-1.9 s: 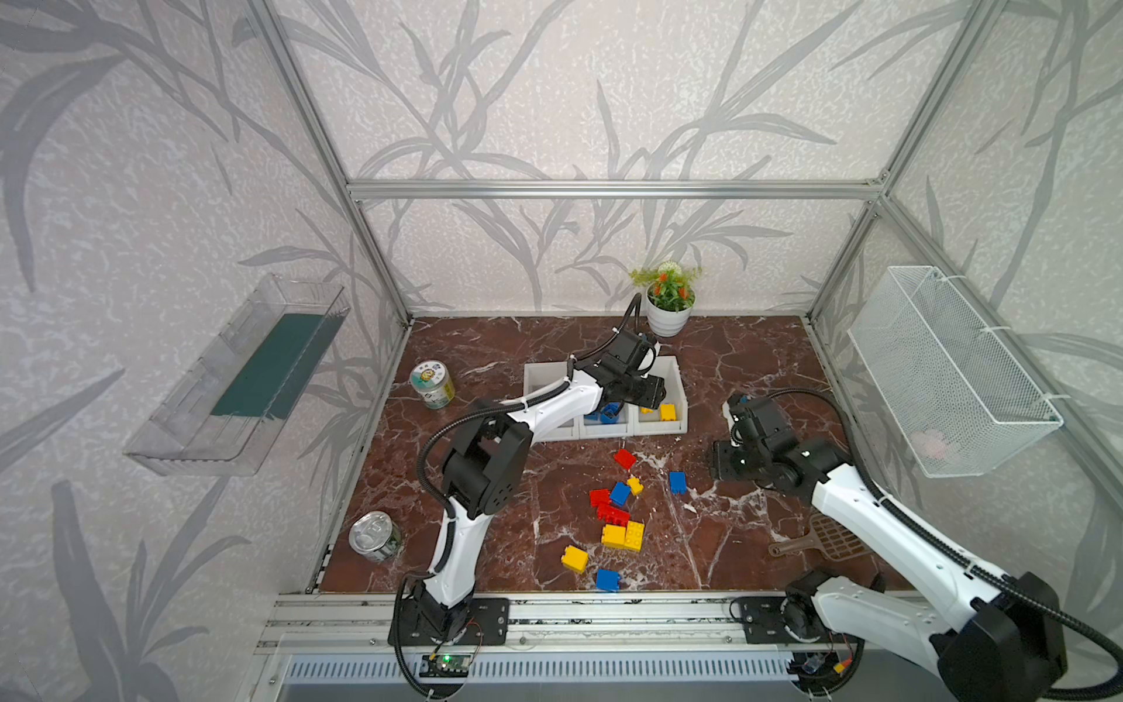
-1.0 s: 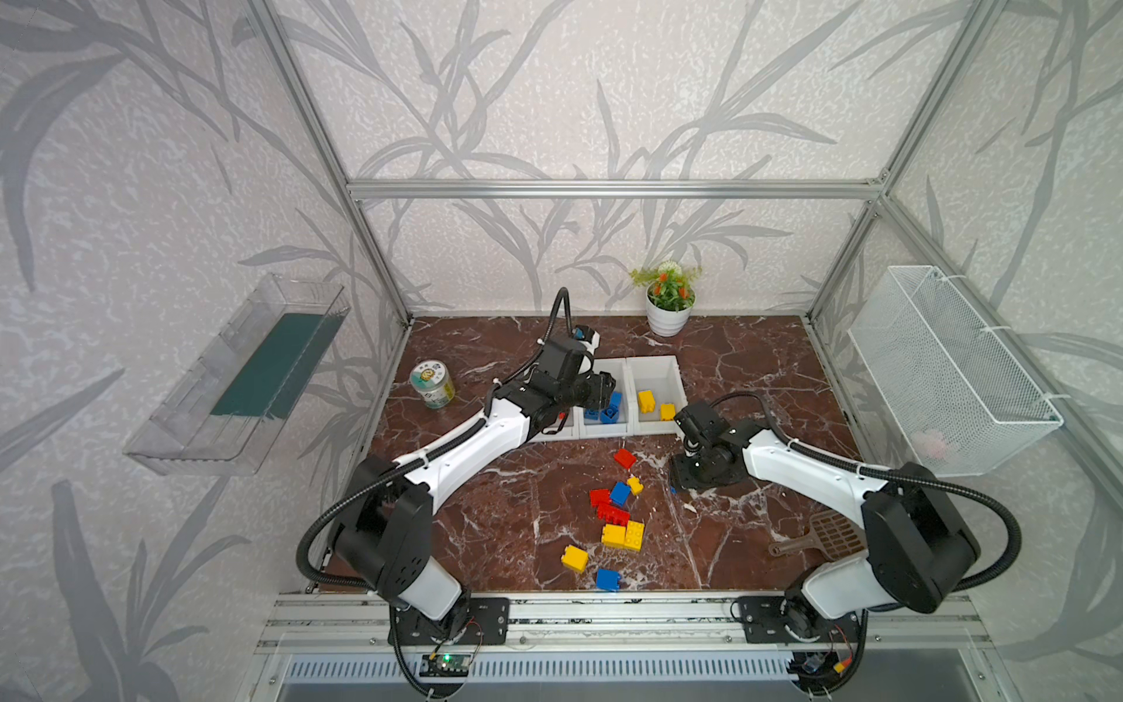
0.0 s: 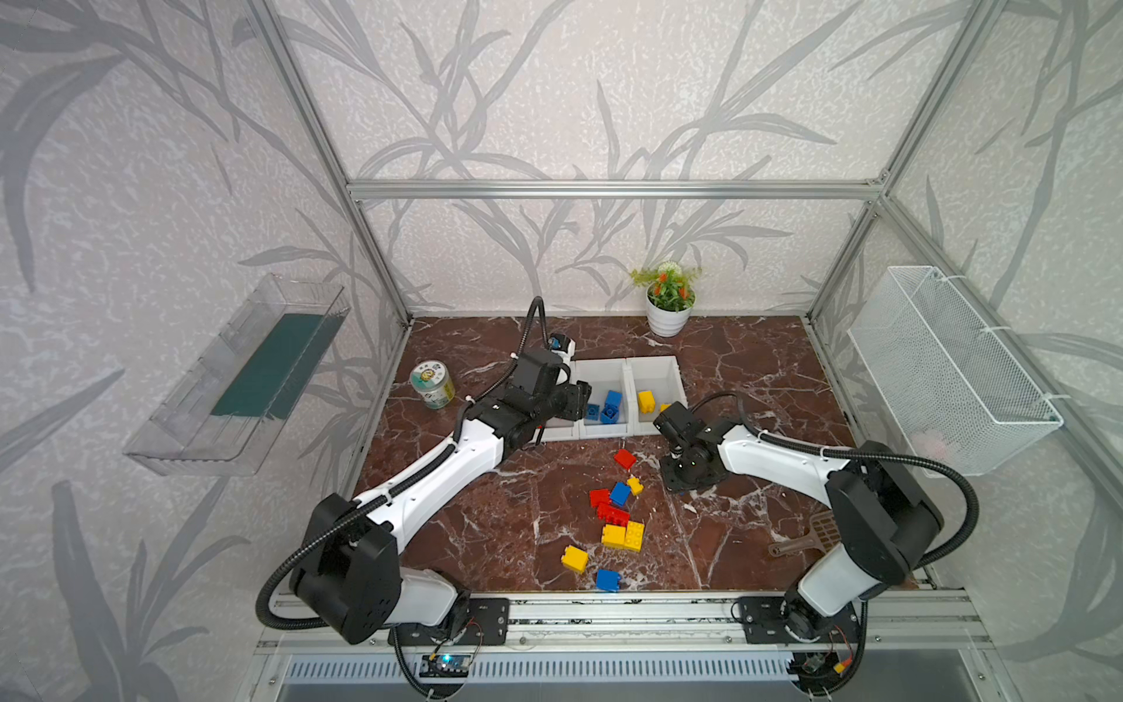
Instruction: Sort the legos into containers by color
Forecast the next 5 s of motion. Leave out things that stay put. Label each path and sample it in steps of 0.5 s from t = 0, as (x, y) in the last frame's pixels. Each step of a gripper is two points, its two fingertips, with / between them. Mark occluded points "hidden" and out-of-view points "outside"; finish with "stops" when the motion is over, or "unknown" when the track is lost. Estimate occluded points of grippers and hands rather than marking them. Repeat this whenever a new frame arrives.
robot's left gripper: (564, 384)/(590, 390) (552, 407)/(578, 412) (540, 427)/(567, 430) (541, 432)/(568, 435) (542, 433)/(569, 437) (544, 436)/(570, 439) (550, 450)/(576, 453) (586, 450)/(612, 460) (613, 451)/(636, 465) (614, 455)/(634, 469) (619, 459)/(632, 468)
robot's right gripper: (667, 485)/(684, 483) (657, 473)/(670, 469) (594, 383)/(605, 378) (591, 395)/(609, 387) (592, 393)/(614, 383) (601, 390)/(624, 380) (649, 406)/(675, 400) (698, 426)/(726, 427) (715, 431)/(744, 433) stops

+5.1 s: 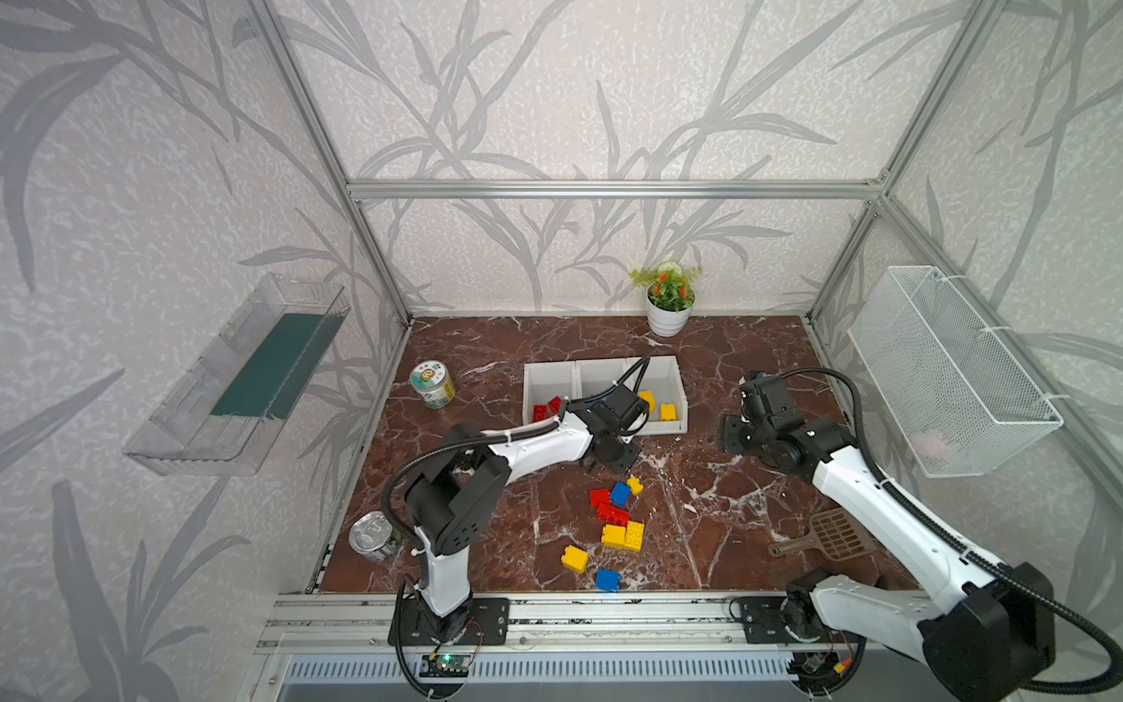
robot's left gripper: (617, 453)/(630, 462) (557, 385)/(573, 389) (545, 386)/(566, 389) (542, 382)/(565, 386) (532, 392)/(556, 394) (519, 391)/(545, 392) (514, 401)/(540, 401) (510, 406)/(537, 406) stops
robot's right gripper: (719, 431)/(748, 434) (718, 432)/(747, 435) (718, 431)/(747, 434) (718, 431)/(747, 434) (687, 455)/(714, 454) (626, 500)/(651, 489) (607, 545)/(630, 527) (602, 553)/(627, 537) (600, 553)/(624, 537) (590, 547)/(612, 531) (596, 536)/(612, 523)

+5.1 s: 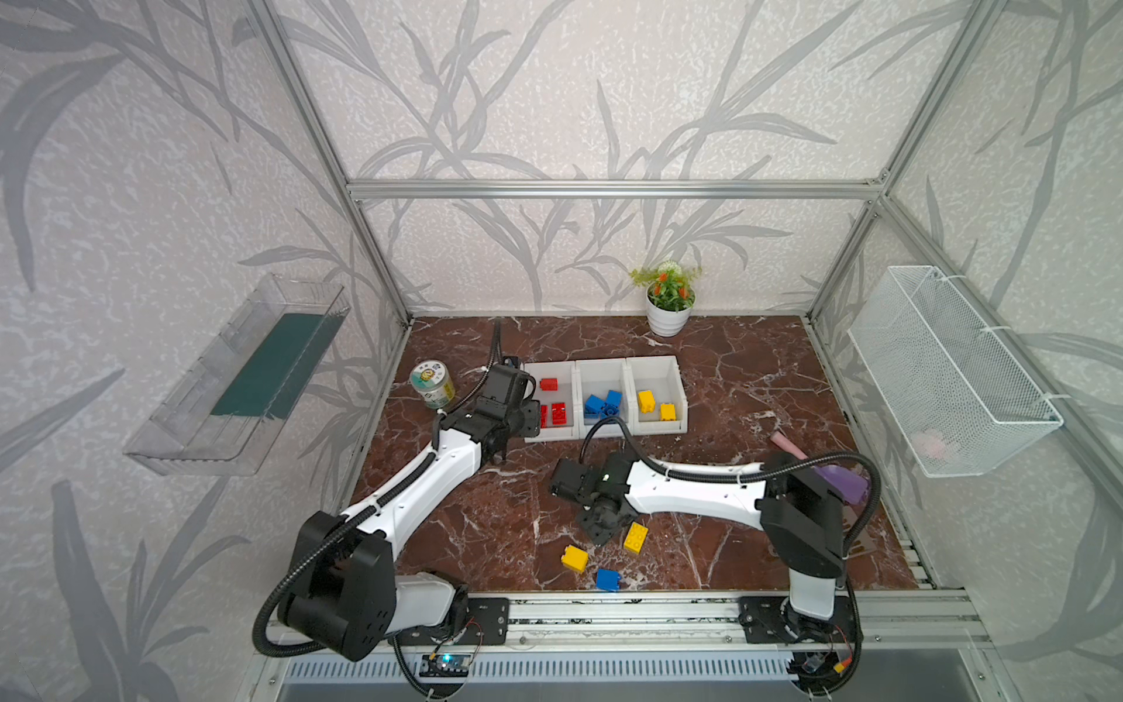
robot's left gripper: (508, 412)/(535, 412) (511, 415)/(538, 415) (517, 420)/(543, 421) (530, 437)/(557, 440) (536, 484)/(564, 490) (557, 527)/(584, 542) (561, 541)/(589, 556) (561, 549)/(580, 560) (589, 504)/(606, 516) (646, 398)/(663, 408) (655, 383)/(671, 392)
robot's right gripper: (597, 530)/(613, 517) (644, 398)/(662, 391) (647, 382)/(670, 376) (652, 386)/(677, 380) (667, 414)/(692, 408) (671, 431)/(695, 425) (673, 439)/(697, 433) (676, 443)/(700, 437) (683, 439)/(709, 433) (698, 438)/(725, 434) (712, 442)/(741, 438)

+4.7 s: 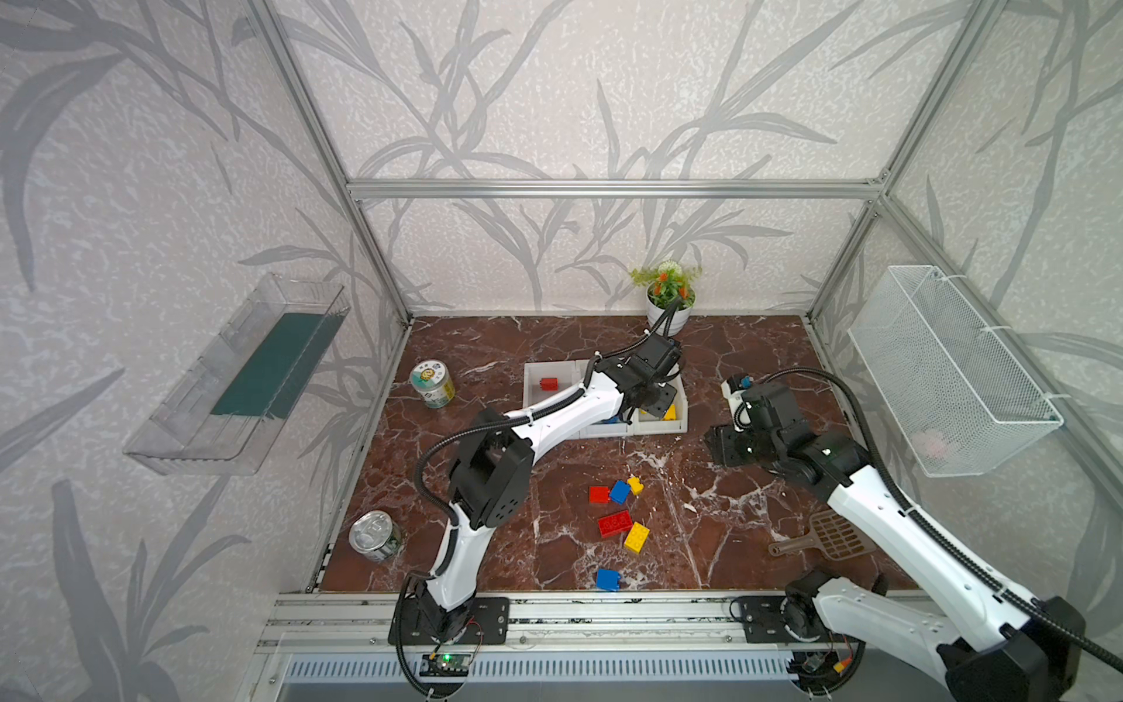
robot's left gripper: (649, 391)/(665, 400) (657, 376)/(678, 387) (652, 374)/(676, 387) (603, 369)/(630, 377) (545, 391)/(573, 393) (519, 399)/(549, 398) (514, 405)/(544, 404) (510, 405)/(540, 404) (504, 406)/(534, 403) (508, 424)/(537, 421) (514, 424)/(543, 422)
robot's right gripper: (706, 438)/(734, 434) (713, 443)/(742, 439) (712, 445)/(742, 441) (682, 489)/(707, 477) (640, 572)/(656, 545) (606, 588)/(616, 558) (606, 592)/(612, 570) (601, 534)/(607, 518) (592, 400)/(603, 391) (590, 392)/(612, 378) (595, 397)/(618, 383)

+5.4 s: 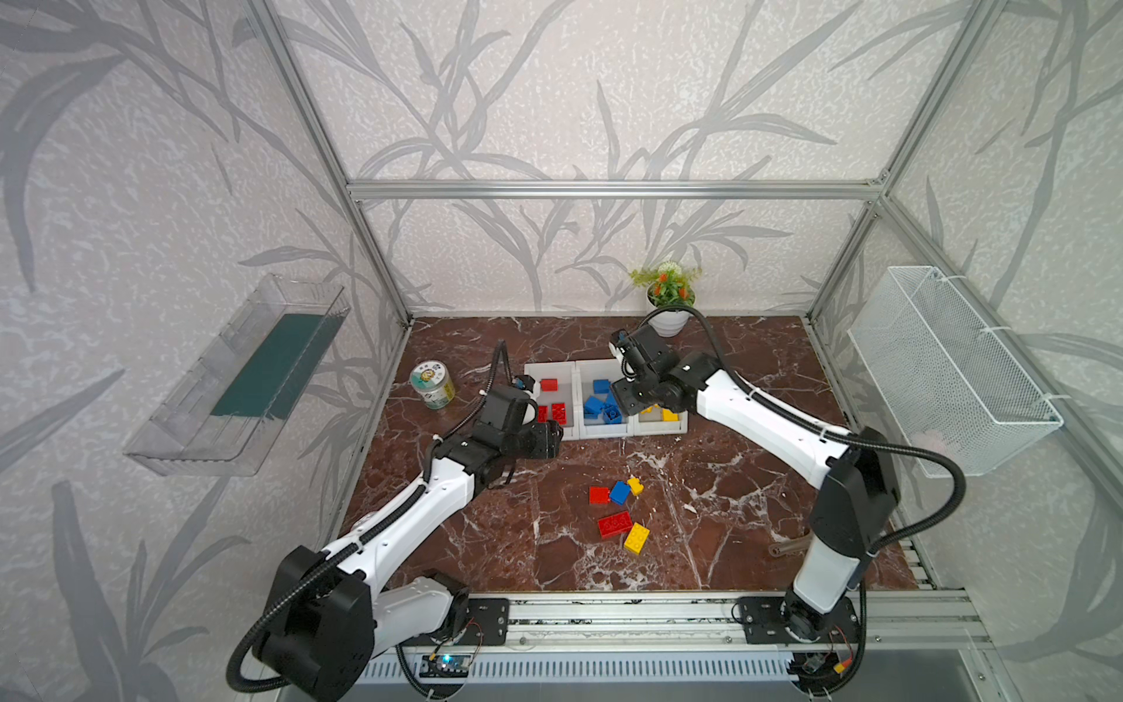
small red lego brick: (598, 497) (598, 497) (598, 497) (598, 497) hidden hidden hidden hidden hidden hidden (547, 388)
robot's left gripper: (535, 432)/(563, 433) (563, 471)/(592, 478) (584, 478)/(613, 486) (586, 484)/(614, 492) (575, 487)/(602, 496) (575, 491)/(599, 499) (577, 489)/(595, 496) (550, 403)/(568, 405) (544, 383)/(564, 384) (536, 383)/(561, 384) (514, 392)/(540, 391)
robot's right gripper: (617, 396)/(643, 383) (665, 425)/(694, 418) (670, 429)/(700, 422) (674, 436)/(704, 430) (675, 436)/(705, 432) (675, 437)/(705, 432) (675, 437)/(705, 433) (676, 437)/(706, 432) (681, 434)/(712, 429) (682, 435)/(713, 430) (656, 453)/(684, 444)

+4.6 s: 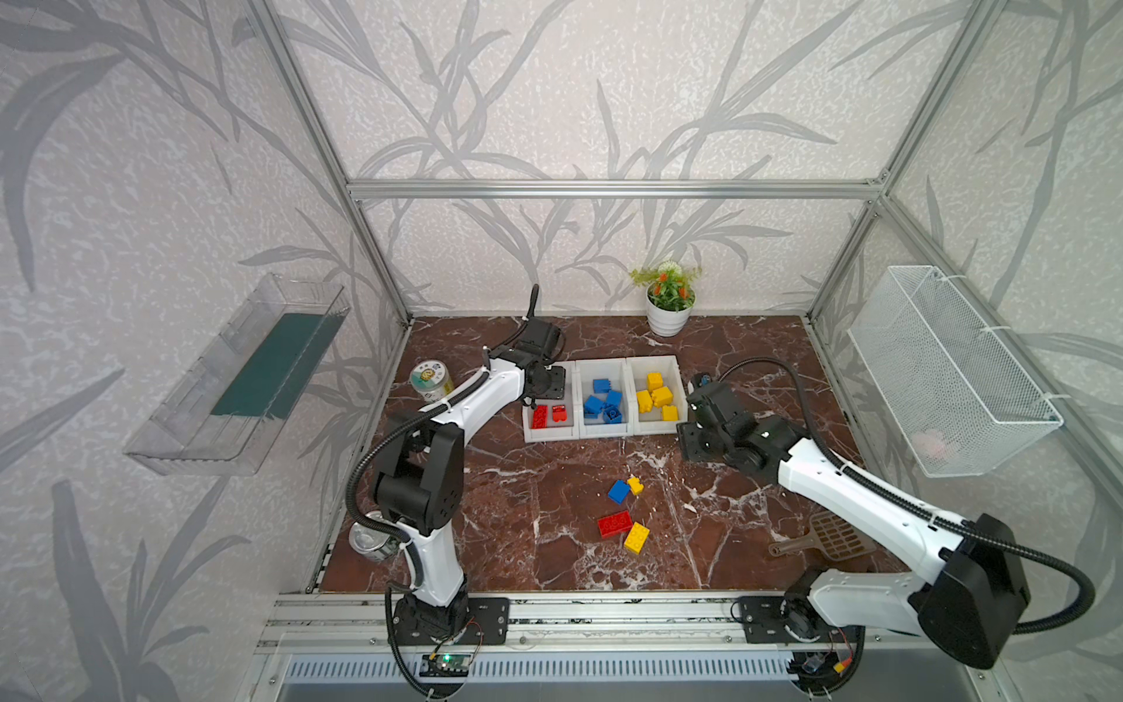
blue lego brick: (619, 493) (619, 493) (619, 493) hidden hidden hidden hidden hidden hidden (598, 391) (598, 391)
robot's left gripper: (533, 387)/(558, 387) (511, 395)/(537, 393) (499, 409)/(527, 406) (495, 415)/(522, 411) (494, 415)/(521, 411) (491, 420)/(519, 416) (489, 424)/(517, 418) (491, 424)/(519, 419) (498, 423)/(526, 419) (543, 433)/(569, 442) (593, 480)/(609, 504)
robot's right gripper: (681, 436)/(711, 431) (645, 460)/(672, 450) (610, 485)/(630, 466) (609, 501)/(624, 482) (611, 494)/(622, 480) (586, 388)/(600, 377) (590, 396)/(607, 386) (587, 394)/(609, 382) (596, 391)/(618, 379) (649, 402)/(675, 394) (679, 418)/(707, 414)

